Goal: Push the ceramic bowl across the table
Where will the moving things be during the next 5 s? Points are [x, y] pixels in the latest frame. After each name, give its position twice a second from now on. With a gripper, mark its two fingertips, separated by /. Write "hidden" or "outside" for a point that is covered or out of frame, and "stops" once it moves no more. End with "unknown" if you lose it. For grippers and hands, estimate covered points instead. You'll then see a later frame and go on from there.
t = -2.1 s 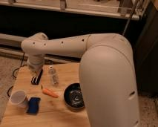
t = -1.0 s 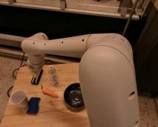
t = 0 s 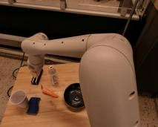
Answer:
black ceramic bowl: [77, 97] [77, 97] [77, 97] [77, 97] [77, 97] [77, 97] [77, 96] [75, 94] [73, 91] [72, 87] [70, 84]
robot's right gripper: [35, 77]/[36, 75] [40, 83]/[41, 80] [52, 98]/[54, 96] [61, 108]/[62, 106] [68, 115]/[69, 113] [77, 118]/[79, 116] [83, 113]/[85, 111] [81, 107]/[83, 105] [75, 99]/[77, 97] [73, 95]/[75, 93] [73, 92]/[74, 90]

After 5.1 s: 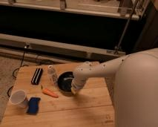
black ceramic bowl: [69, 83] [69, 82] [69, 81] [69, 81] [69, 81] [69, 81] [69, 81] [69, 80] [68, 80] [67, 80] [62, 81]
clear plastic bottle: [53, 75] [52, 75] [52, 75] [52, 75] [52, 75] [52, 75] [52, 75] [52, 75] [51, 75] [50, 75] [45, 75]
robot's right gripper: [73, 92]/[74, 90] [73, 91]/[74, 89] [72, 89]/[74, 87] [79, 89]/[80, 88] [84, 86]/[85, 85] [83, 84]/[85, 83] [82, 86]/[84, 85] [79, 84]/[80, 83] [84, 79]/[85, 78] [81, 75]/[82, 74] [74, 76]/[76, 75]

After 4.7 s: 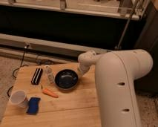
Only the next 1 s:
black ceramic bowl: [66, 80] [59, 82] [52, 86]
clear plastic bottle: [49, 75] [42, 76] [37, 75]
orange carrot: [49, 93] [49, 93] [44, 97]
robot's right gripper: [78, 75]/[80, 74] [71, 76]/[73, 75] [63, 78]/[64, 77]

